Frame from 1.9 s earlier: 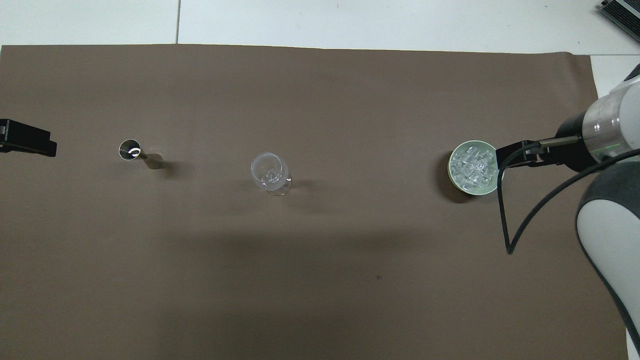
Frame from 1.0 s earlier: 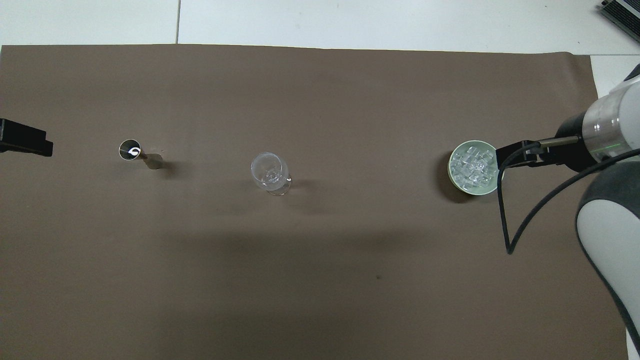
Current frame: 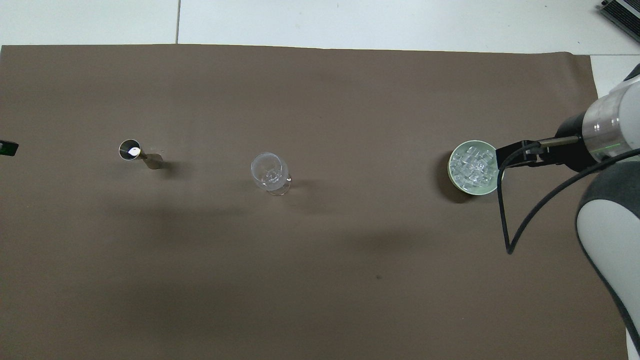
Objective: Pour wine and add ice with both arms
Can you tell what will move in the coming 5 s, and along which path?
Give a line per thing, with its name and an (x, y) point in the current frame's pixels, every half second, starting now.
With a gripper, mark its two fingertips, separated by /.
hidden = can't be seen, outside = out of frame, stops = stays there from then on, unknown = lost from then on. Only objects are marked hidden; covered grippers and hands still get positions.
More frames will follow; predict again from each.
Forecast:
robot's left gripper: (11, 148)/outside (33, 147)/(20, 122) (65, 158)/(64, 133) (84, 173)/(90, 144) (108, 174)/(115, 144) (116, 168)/(120, 137) (128, 169)/(130, 139) (136, 168)/(138, 142) (143, 167)/(145, 143) stops

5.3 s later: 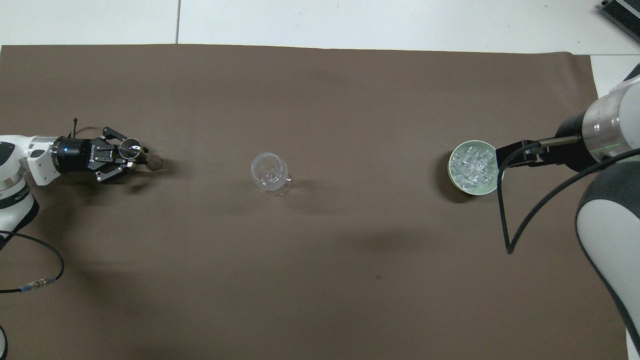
metal jigger: (140, 155) (141, 156) (143, 147) (157, 137) (190, 139) (209, 140) (213, 151) (214, 166) (210, 164) (218, 161) (227, 160)
robot's left gripper: (145, 160)/(146, 151) (146, 162)/(147, 152) (149, 154)/(151, 144) (161, 145)/(163, 133) (199, 146)/(201, 135) (213, 148)/(215, 137) (219, 157)/(221, 146) (218, 175)/(220, 164) (214, 173)/(214, 161) (217, 169)/(217, 157) (231, 167)/(231, 155)

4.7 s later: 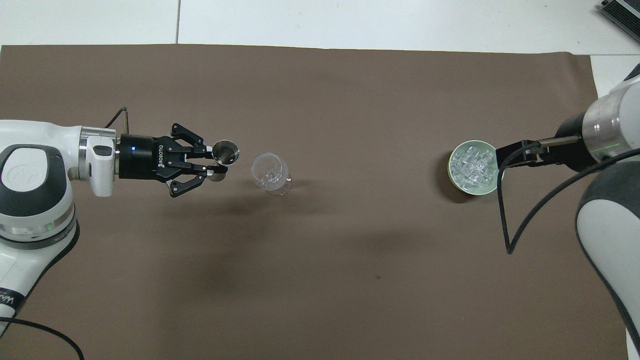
metal jigger: (222, 160) (230, 160) (233, 160) (233, 161) (233, 160) (233, 161) (232, 163) (232, 166) (232, 171) (232, 175) (227, 174)
robot's left gripper: (225, 167)/(224, 156) (233, 167)/(232, 156) (234, 168)/(233, 156) (234, 167)/(233, 157) (234, 168)/(233, 157) (234, 167)/(232, 156) (234, 171)/(232, 160) (235, 173)/(232, 163) (234, 178)/(232, 168) (234, 183)/(231, 173) (230, 181)/(227, 171)

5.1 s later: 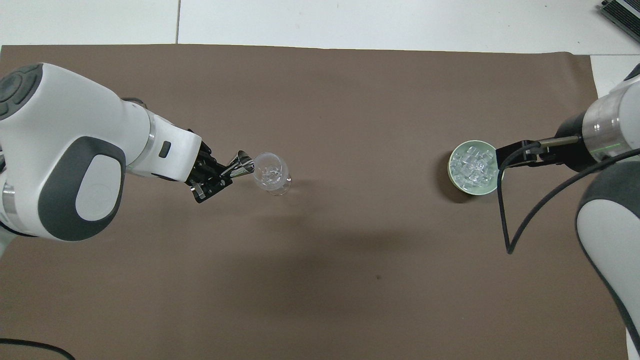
metal jigger: (225, 173) (230, 180) (227, 185) (230, 186) (231, 187) (235, 187) (235, 186) (230, 180) (201, 160) (156, 149) (130, 163)
robot's left gripper: (228, 181)/(224, 171) (234, 187)/(229, 177) (231, 190)/(226, 180) (236, 192)/(230, 183) (237, 192)/(231, 184) (240, 191)/(233, 183) (242, 188)/(235, 180) (236, 184)/(228, 175) (206, 166)/(200, 157) (155, 156)/(152, 147) (131, 172)/(131, 163)
robot's right gripper: (556, 158)/(502, 162) (556, 158)/(502, 162) (556, 158)/(502, 162) (556, 158)/(502, 162) (556, 158)/(502, 162) (556, 158)/(502, 162) (556, 158)/(502, 162) (556, 158)/(502, 162) (559, 158)/(504, 162) (570, 155)/(516, 157) (570, 152)/(518, 153)

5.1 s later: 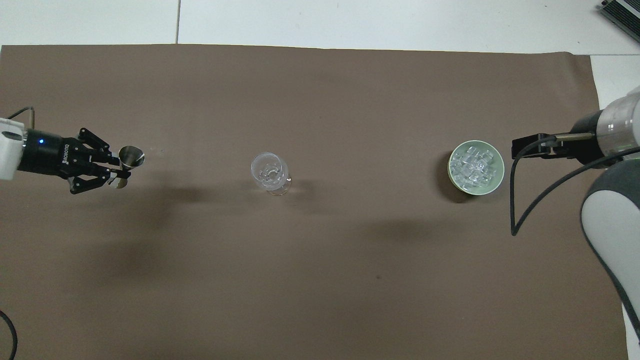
metal jigger: (127, 165) (118, 179) (124, 191) (119, 191) (121, 193) stops
clear ice cube: (464, 168) (464, 168) (464, 168) (464, 168) (464, 168) (464, 168) (464, 168) (464, 168) (468, 166) (476, 160) (468, 152)
robot's left gripper: (128, 174)/(129, 164) (120, 186)/(121, 176) (129, 197)/(130, 188) (126, 197)/(127, 187) (128, 198)/(129, 189) (128, 200)/(130, 189) (128, 200)/(130, 189) (128, 205)/(130, 185) (114, 213)/(118, 178) (77, 207)/(84, 170) (58, 187)/(67, 152)
robot's right gripper: (567, 152)/(516, 152) (531, 145)/(489, 146) (515, 145)/(476, 145) (503, 154)/(466, 154) (498, 159)/(464, 159) (495, 161)/(462, 163) (489, 164)/(464, 165) (481, 164)/(471, 164) (484, 161)/(473, 161) (501, 153)/(489, 153) (493, 147)/(480, 147)

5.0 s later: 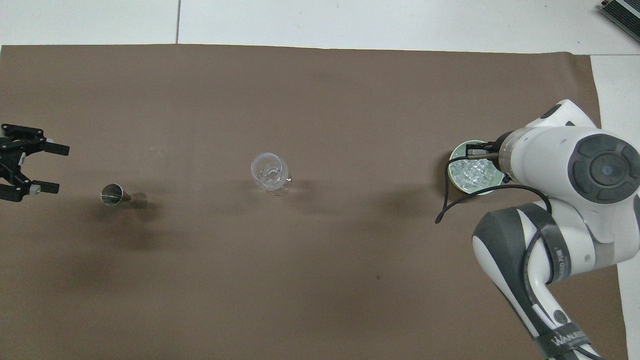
robot's left gripper: (57, 187)/(67, 152) (102, 171)/(86, 150) (111, 162)/(67, 157) (83, 161)/(27, 156) (65, 151)/(5, 146) (61, 151)/(0, 147) (58, 150)/outside (51, 150)/outside stops
robot's right gripper: (494, 147)/(481, 147) (454, 148)/(440, 146) (388, 163)/(374, 161) (328, 176)/(313, 173) (297, 168)/(283, 165) (275, 156)/(262, 153) (268, 156)/(255, 153) (272, 159)/(259, 156) (273, 162)/(261, 160) (273, 170)/(261, 168) (276, 170)/(259, 167)

